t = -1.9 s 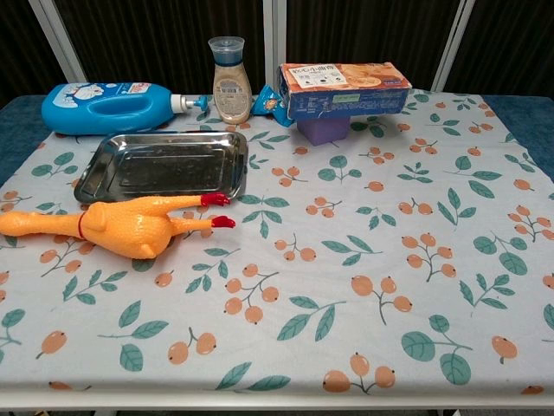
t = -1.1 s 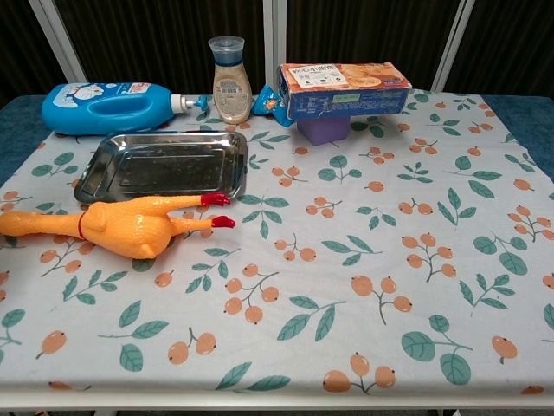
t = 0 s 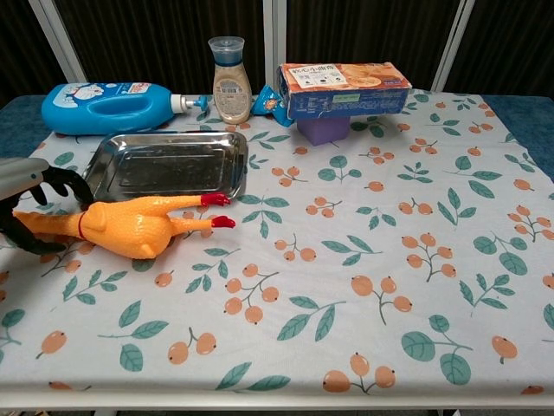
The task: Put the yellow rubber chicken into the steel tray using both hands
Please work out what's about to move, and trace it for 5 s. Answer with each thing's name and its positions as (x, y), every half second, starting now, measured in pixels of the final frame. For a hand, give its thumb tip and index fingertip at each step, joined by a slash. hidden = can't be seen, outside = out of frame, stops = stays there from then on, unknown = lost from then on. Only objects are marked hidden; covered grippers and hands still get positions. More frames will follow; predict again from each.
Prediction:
yellow rubber chicken: (117, 225) (116, 226) (118, 212) (132, 181) (186, 139) (235, 112) (267, 94) (267, 93) (266, 92) (259, 88) (264, 99)
left robot hand: (65, 248)/(91, 206) (68, 251)/(86, 213) (74, 236)/(86, 205) (89, 208)/(97, 177) (134, 169)/(147, 133) (186, 138)/(197, 103) (218, 117)/(230, 83) (219, 115)/(230, 82) (218, 113)/(229, 80) (217, 115)/(227, 81) (215, 116)/(227, 83)
right robot hand: outside outside outside outside outside outside (363, 135)/(284, 25) (345, 128)/(288, 31) (331, 124)/(290, 45) (327, 116)/(286, 47) (323, 132)/(287, 61)

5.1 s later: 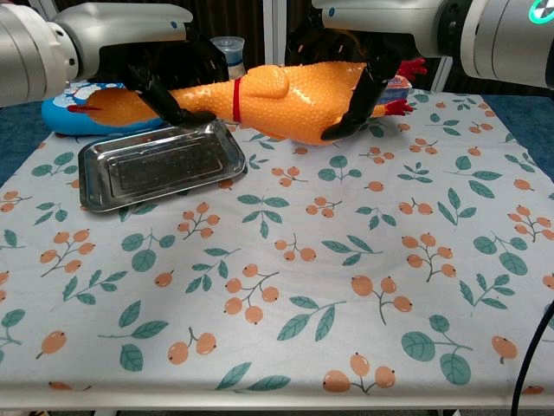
yellow rubber chicken: (266, 101) (269, 100) (248, 115) (255, 110) (251, 111) (248, 115) (242, 121) (224, 112) (182, 111) (147, 115) (143, 133)
left robot hand: (215, 116)/(227, 83) (219, 123)/(230, 88) (211, 127)/(219, 96) (216, 124)/(223, 92) (212, 118)/(220, 86) (210, 115)/(218, 84) (205, 114)/(213, 85) (185, 117)/(193, 86) (148, 122)/(154, 92) (118, 126)/(123, 99) (116, 143)/(131, 101)
right robot hand: (322, 137)/(287, 64) (329, 132)/(297, 45) (351, 136)/(284, 29) (340, 147)/(274, 42) (325, 138)/(287, 81) (320, 147)/(287, 89) (316, 155)/(282, 92) (351, 123)/(327, 52) (421, 93)/(486, 10) outside outside

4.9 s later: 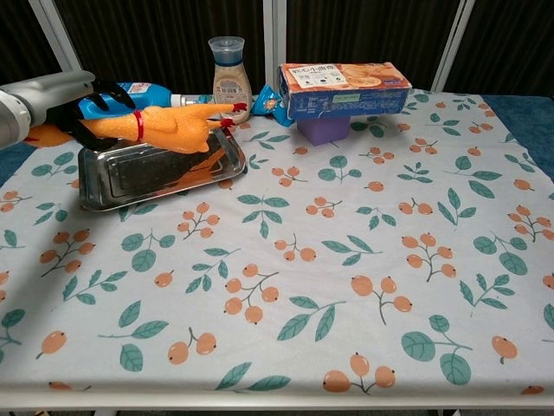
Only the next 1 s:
yellow rubber chicken: (144, 128) (140, 153) (141, 153)
left robot hand: (117, 141)/(134, 107) (113, 151)/(119, 79) outside

